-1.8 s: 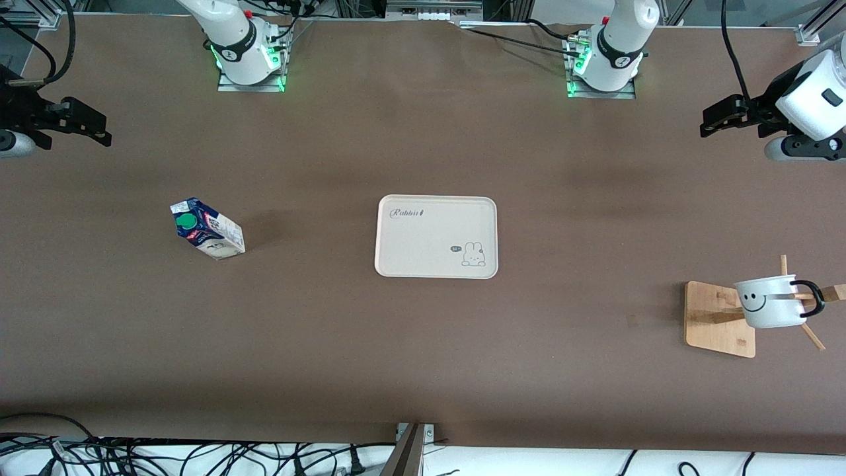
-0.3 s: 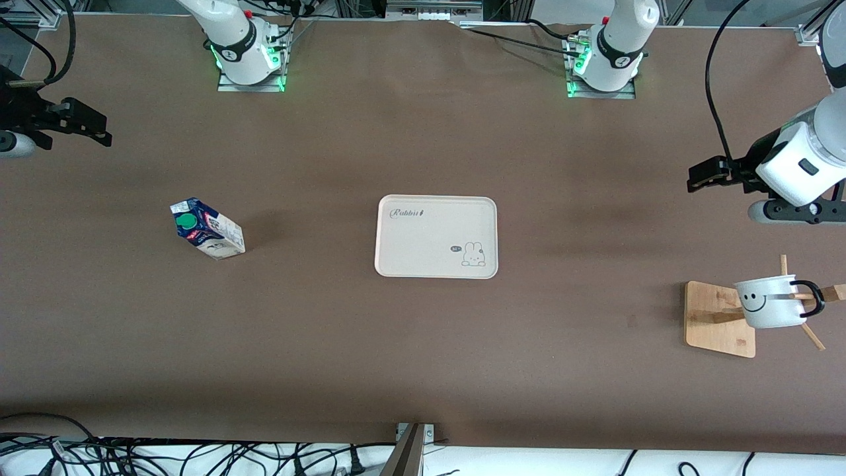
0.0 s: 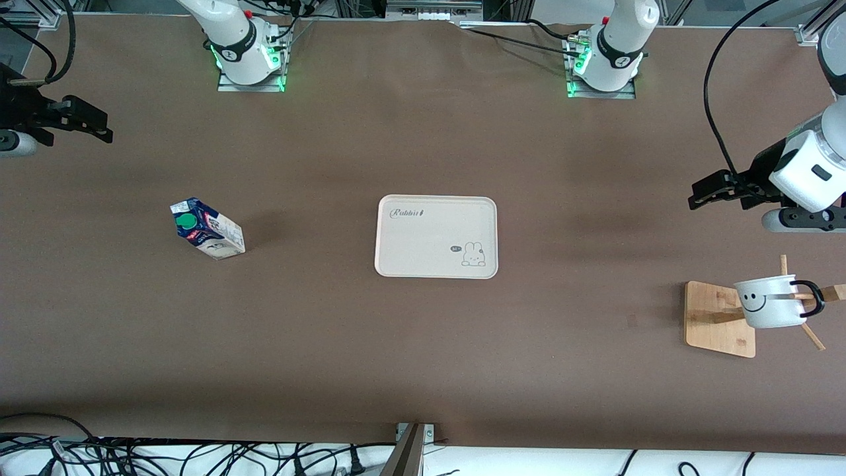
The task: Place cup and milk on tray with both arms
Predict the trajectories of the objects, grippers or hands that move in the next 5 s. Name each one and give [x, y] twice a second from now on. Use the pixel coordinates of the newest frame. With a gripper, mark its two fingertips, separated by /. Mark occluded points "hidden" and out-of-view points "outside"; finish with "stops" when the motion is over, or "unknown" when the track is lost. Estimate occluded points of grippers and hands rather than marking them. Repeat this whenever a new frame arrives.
robot's left gripper: [691, 204]/[739, 204] [682, 216]/[723, 217] [684, 254]/[726, 255] [681, 264]/[723, 263] [696, 263]/[739, 260] [703, 255]/[746, 251] [713, 253]/[754, 247] [712, 256]/[752, 249] [715, 264]/[755, 257] [718, 274]/[758, 267] [731, 289]/[772, 281]

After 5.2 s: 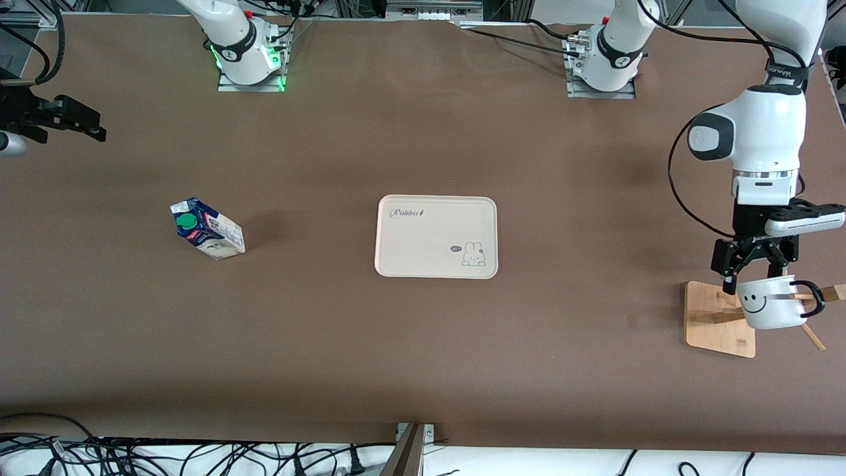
white smiley mug: [775, 301] [775, 301] [777, 307] [785, 313] [778, 313] [763, 312] [749, 311] [683, 298] [611, 280] [599, 264] [592, 247]
robot's left gripper: [731, 294]/[772, 286] [732, 302]/[773, 293] [745, 307]/[765, 303] [752, 306]/[756, 305] [752, 306]/[755, 305] [729, 303]/[732, 303] [721, 302]/[724, 301] [648, 285]/[651, 285] [585, 265]/[588, 265] [586, 241]/[590, 242] [583, 219]/[586, 220]

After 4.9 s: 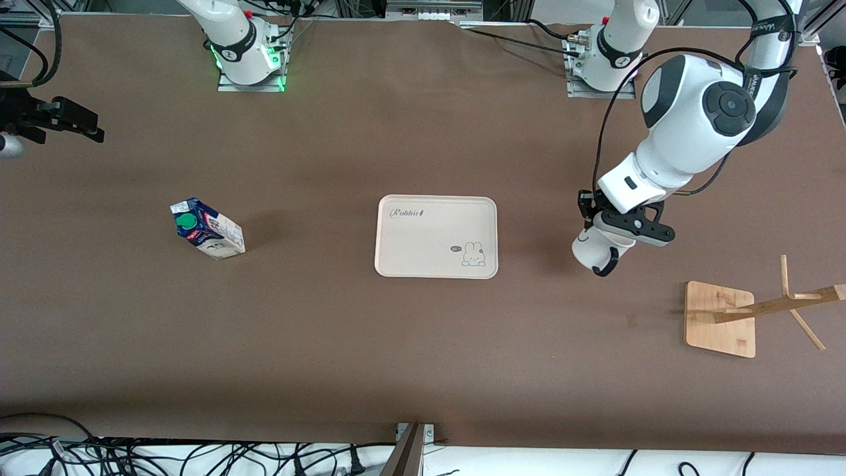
white smiley mug: [596, 250] [576, 237] [545, 223] [513, 210] [491, 204] [483, 210] [480, 220] [478, 223] stops
robot's left gripper: [586, 225]/[589, 226] [568, 212]/[571, 213] [506, 199]/[510, 200] [493, 191]/[496, 192] [468, 187]/[472, 188] [462, 199]/[465, 199] [457, 213]/[460, 213] [457, 214]/[459, 214] [450, 221]/[463, 223] [433, 226]/[468, 230] [445, 209]/[483, 213]
robot's right gripper: [46, 138]/[100, 137] [46, 138]/[99, 137] [45, 138]/[99, 137] [45, 138]/[99, 137] [45, 138]/[99, 137] [45, 138]/[98, 137] [45, 138]/[98, 137] [44, 138]/[98, 137] [47, 139]/[101, 139] [63, 149]/[115, 147] [89, 171]/[139, 167]

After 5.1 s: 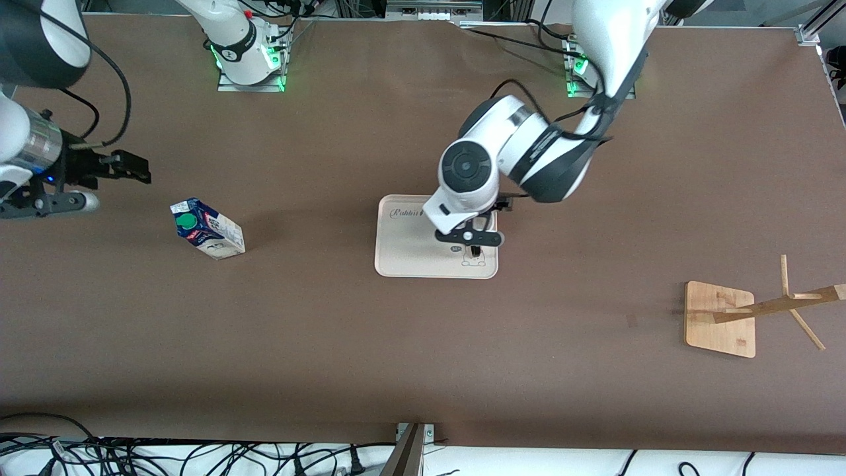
blue and white milk carton: [209, 229] [209, 229] [209, 229] [208, 230] [208, 233] [260, 225] [347, 213] [390, 217] stops
robot's left gripper: [456, 204]/[495, 207] [541, 195]/[589, 202] [637, 197]/[691, 198] [695, 215]/[749, 220] [701, 212]/[754, 217] [699, 206]/[752, 211] [724, 185]/[780, 190] [730, 179]/[784, 185] [731, 184]/[784, 191] [729, 180]/[784, 187] [737, 171]/[791, 179]
robot's right gripper: [96, 182]/[146, 178] [144, 221]/[186, 213] [166, 225]/[205, 215] [185, 225]/[204, 220] [189, 226]/[202, 222] [240, 213]/[255, 211] [337, 201]/[351, 200] [377, 208]/[390, 206] [386, 217]/[399, 214] [372, 221]/[404, 215] [358, 215]/[399, 207]

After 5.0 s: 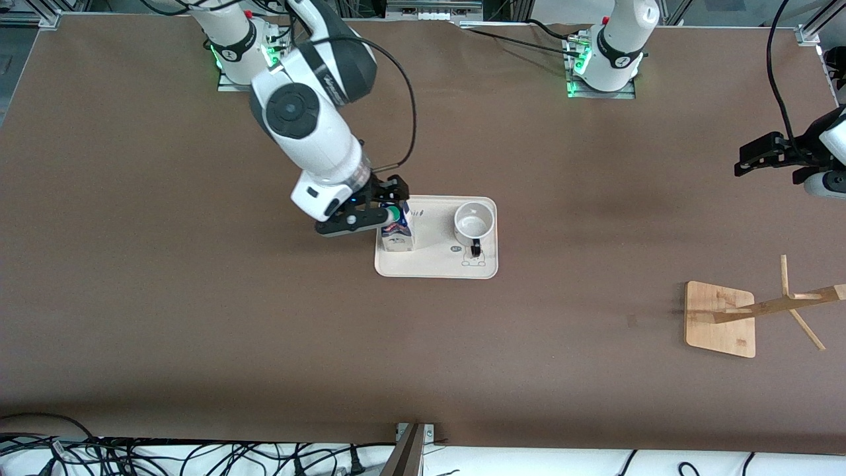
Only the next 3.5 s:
robot's left gripper: [737, 171]/[790, 179] [758, 165]/[810, 170] [752, 165]/[804, 172] [736, 165]/[789, 175] [730, 163]/[784, 175] [721, 162]/[774, 176] [728, 160]/[781, 173] [728, 159]/[781, 172]
robot's right gripper: [354, 214]/[396, 207] [202, 208]/[249, 199] [73, 177]/[123, 166] [80, 164]/[132, 158] [55, 142]/[109, 140] [57, 150]/[111, 148] stops

